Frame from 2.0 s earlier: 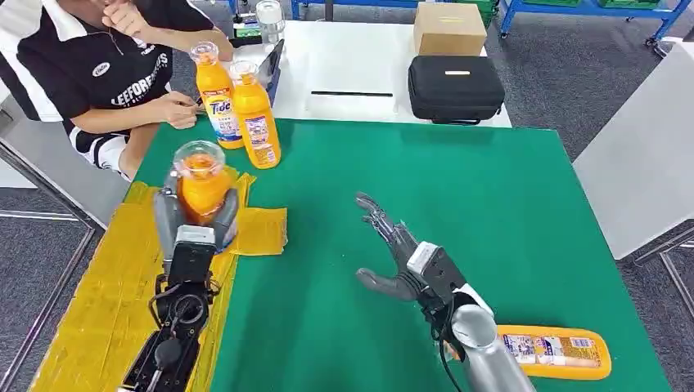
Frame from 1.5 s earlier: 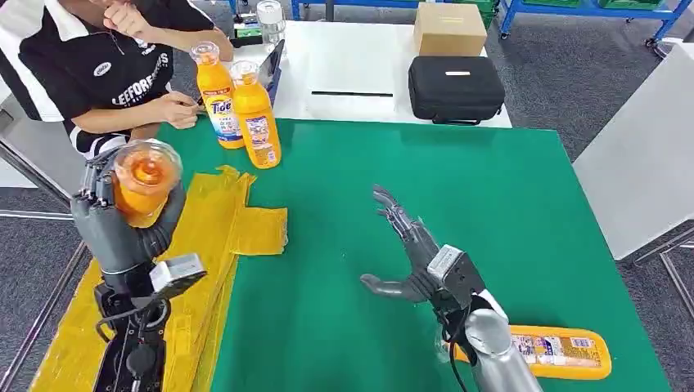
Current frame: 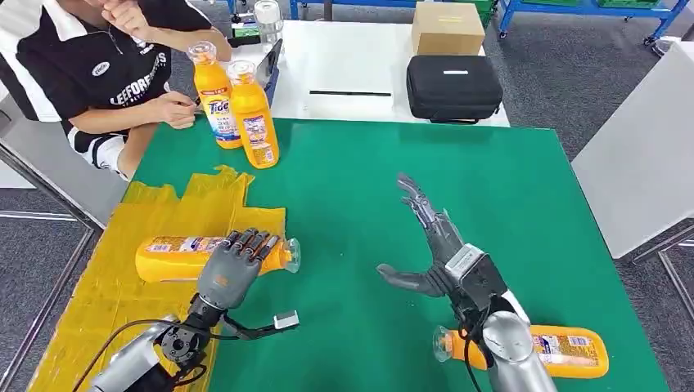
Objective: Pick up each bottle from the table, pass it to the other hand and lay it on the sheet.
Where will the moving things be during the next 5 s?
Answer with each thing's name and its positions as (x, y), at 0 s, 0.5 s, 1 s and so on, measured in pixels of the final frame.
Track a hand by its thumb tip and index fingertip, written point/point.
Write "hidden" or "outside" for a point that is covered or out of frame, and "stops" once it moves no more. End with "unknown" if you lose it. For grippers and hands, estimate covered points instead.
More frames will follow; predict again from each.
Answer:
orange detergent bottle: (214, 258) (220, 247) (240, 222) (239, 226) (241, 221) (241, 223) (241, 223) (241, 223) (241, 223) (241, 223) (166, 146)
orange detergent bottle: (526, 350) (526, 350) (526, 350) (526, 350) (526, 350) (526, 350) (526, 350) (526, 350) (523, 345) (517, 334) (504, 323)
left robot hand: (249, 271)/(275, 238) (254, 265)/(277, 223) (256, 266)/(262, 218) (236, 238)/(191, 190) (220, 223)/(172, 186) (220, 222)/(173, 186) (222, 223)/(174, 183) (224, 221)/(177, 179) (229, 222)/(180, 178) (230, 221)/(183, 178) (234, 220)/(188, 174)
right robot hand: (378, 267)/(398, 182) (377, 271)/(397, 187) (382, 280)/(394, 198) (416, 310)/(400, 233) (455, 338)/(438, 267) (490, 338)/(478, 263) (547, 358)/(536, 283) (566, 357)/(565, 291) (555, 365)/(563, 311) (548, 354)/(558, 309) (535, 347)/(545, 306)
human hand on the left: (195, 103)/(197, 110) (195, 103)/(197, 110) (195, 103)/(197, 110) (196, 103)/(198, 110) (197, 102)/(200, 109) (197, 102)/(199, 110) (194, 103)/(197, 111) (193, 104)/(195, 112) (179, 119)/(182, 130) (208, 187)/(196, 225) (170, 123)/(202, 151)

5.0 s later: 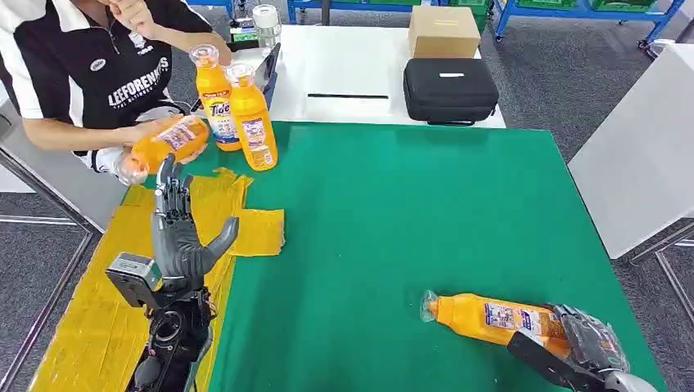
orange detergent bottle: (166, 146) (177, 117) stops
orange detergent bottle: (504, 323) (491, 253) (467, 195) (398, 175) (338, 192) (329, 208) (321, 224) (314, 230) (309, 228) (291, 218) (224, 173)
left robot hand: (234, 220)/(188, 174) (256, 227)/(211, 177) (295, 232)/(265, 164) (316, 237)/(300, 172) (321, 240)/(305, 179) (325, 246)/(304, 191) (330, 253)/(304, 203) (329, 254)/(300, 207) (325, 253)/(293, 206) (311, 242)/(272, 199) (261, 194)/(195, 162)
right robot hand: (535, 347)/(545, 306) (505, 299)/(534, 252) (432, 238)/(483, 215) (368, 224)/(414, 196) (330, 243)/(362, 199) (324, 265)/(350, 220) (319, 288)/(338, 242) (316, 296)/(332, 249) (314, 296)/(329, 248) (314, 295)/(325, 242) (321, 295)/(310, 217)
human hand on the left: (170, 123)/(202, 151) (173, 139)/(189, 162) (163, 114)/(161, 129) (180, 106)/(187, 114) (182, 105)/(191, 113) (184, 105)/(192, 112) (185, 104)/(193, 112) (187, 103)/(194, 111) stops
human hand on the right: (111, 7)/(105, 0) (114, 5)/(113, 0) (123, 12)/(122, 7) (127, 29)/(126, 30) (109, 16)/(120, 2) (109, 12)/(118, 2) stops

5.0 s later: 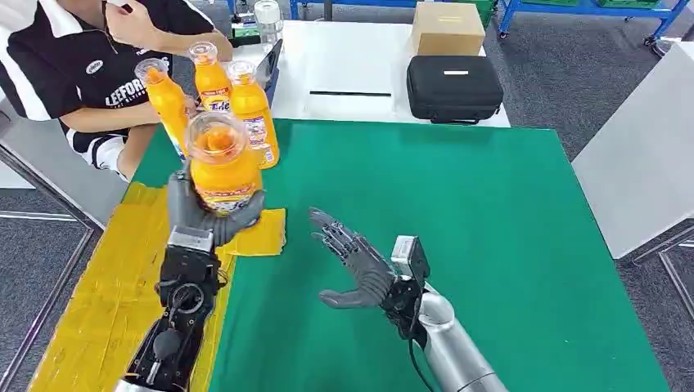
orange detergent bottle: (224, 173) (184, 172) (158, 158) (206, 217) (203, 238) (206, 250) (207, 249) (214, 241) (221, 235) (224, 236) (226, 247)
left robot hand: (261, 194)/(195, 162) (201, 198)/(198, 139) (189, 173)/(166, 125) (219, 232)/(235, 196) (216, 253)/(227, 213) (220, 263)/(227, 224) (223, 261)/(228, 220) (234, 252)/(241, 204) (242, 243)/(253, 200) (249, 243)/(266, 198) (260, 250)/(283, 208)
right robot hand: (321, 295)/(310, 217) (328, 302)/(319, 217) (334, 311)/(329, 224) (341, 319)/(337, 233) (338, 323)/(337, 237) (335, 323)/(333, 238) (333, 321)/(332, 238) (335, 317)/(334, 235) (336, 311)/(335, 230) stops
human hand on the right: (110, 8)/(120, 3) (111, 8)/(121, 3) (110, 9)/(121, 3) (104, 10)/(115, 4) (97, 11)/(106, 10) (102, 7)/(107, 0) (102, 6)/(107, 1) (113, 11)/(121, 6) (117, 15)/(125, 9) (115, 11)/(123, 5) (106, 14)/(116, 10)

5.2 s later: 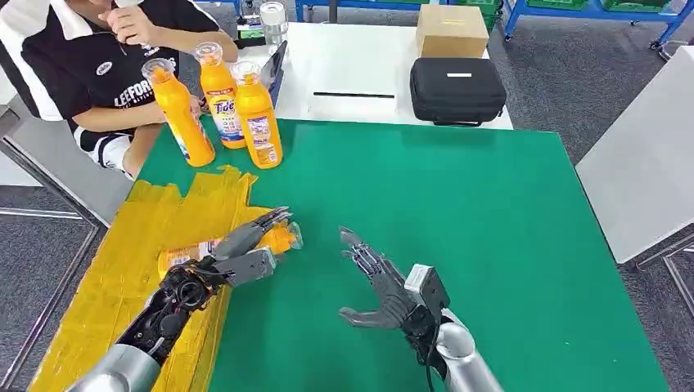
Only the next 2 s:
orange detergent bottle: (228, 253) (236, 278) (238, 284) (241, 291) (235, 295)
left robot hand: (266, 254)/(292, 214) (266, 258)/(296, 197) (223, 250)/(253, 174) (181, 265)/(214, 167) (220, 274)/(228, 173)
right robot hand: (340, 312)/(340, 236) (342, 313)/(344, 238) (350, 299)/(368, 217) (390, 296)/(423, 194) (424, 297)/(477, 187)
human hand on the left: (196, 101)/(200, 109) (168, 127)/(165, 140) (163, 198)/(150, 222) (198, 249)/(189, 282) (193, 270)/(181, 302)
human hand on the right: (101, 16)/(111, 14) (111, 7)/(119, 6) (118, 4)/(124, 5) (121, 6)/(128, 8) (123, 8)/(129, 6)

